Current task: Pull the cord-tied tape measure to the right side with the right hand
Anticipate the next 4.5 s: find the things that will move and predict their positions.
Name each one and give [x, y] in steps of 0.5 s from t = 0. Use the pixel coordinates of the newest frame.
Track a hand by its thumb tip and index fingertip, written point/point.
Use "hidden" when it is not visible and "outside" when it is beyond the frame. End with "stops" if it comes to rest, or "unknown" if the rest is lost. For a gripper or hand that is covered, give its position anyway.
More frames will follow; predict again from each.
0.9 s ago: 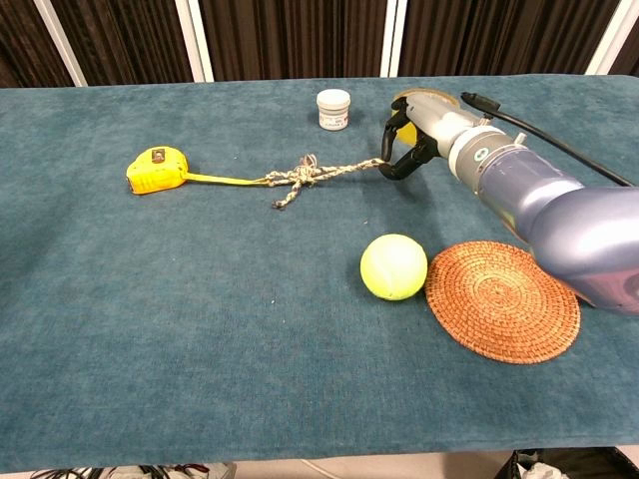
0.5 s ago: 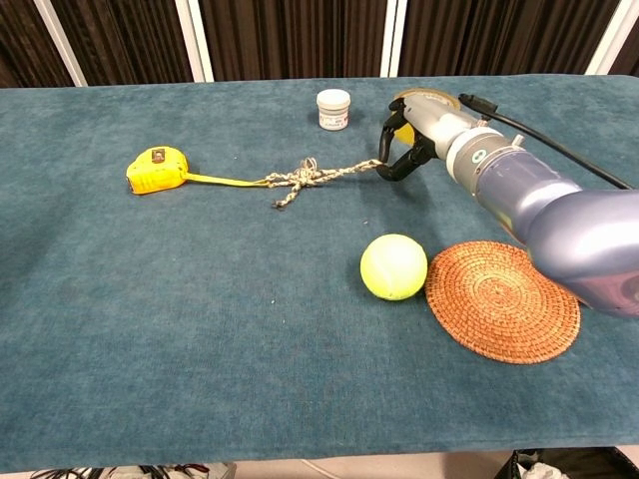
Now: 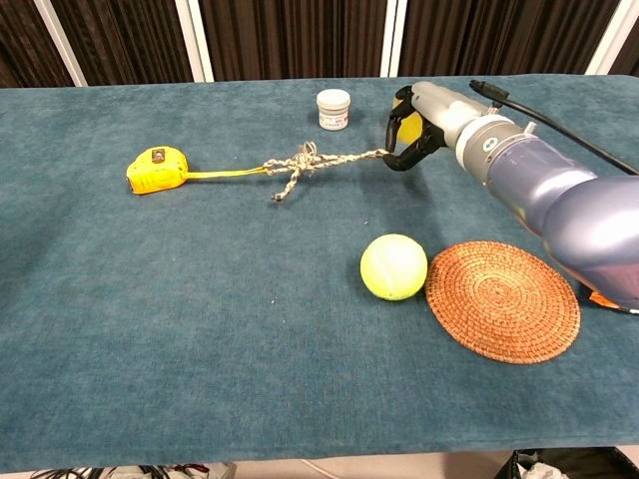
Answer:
yellow tape measure: [157, 171] [176, 173] [257, 173] [375, 173] [466, 172] [496, 172] stops
knotted beige cord: [315, 164] [335, 154] [421, 135] [541, 119] [627, 106] [620, 143] [553, 176] [547, 183] stops
right robot hand: [385, 157]/[389, 150] [407, 148]/[411, 141] [498, 117]/[501, 109] [627, 86]/[631, 77] outside outside [549, 119]/[535, 81] [542, 143]/[525, 47] outside outside

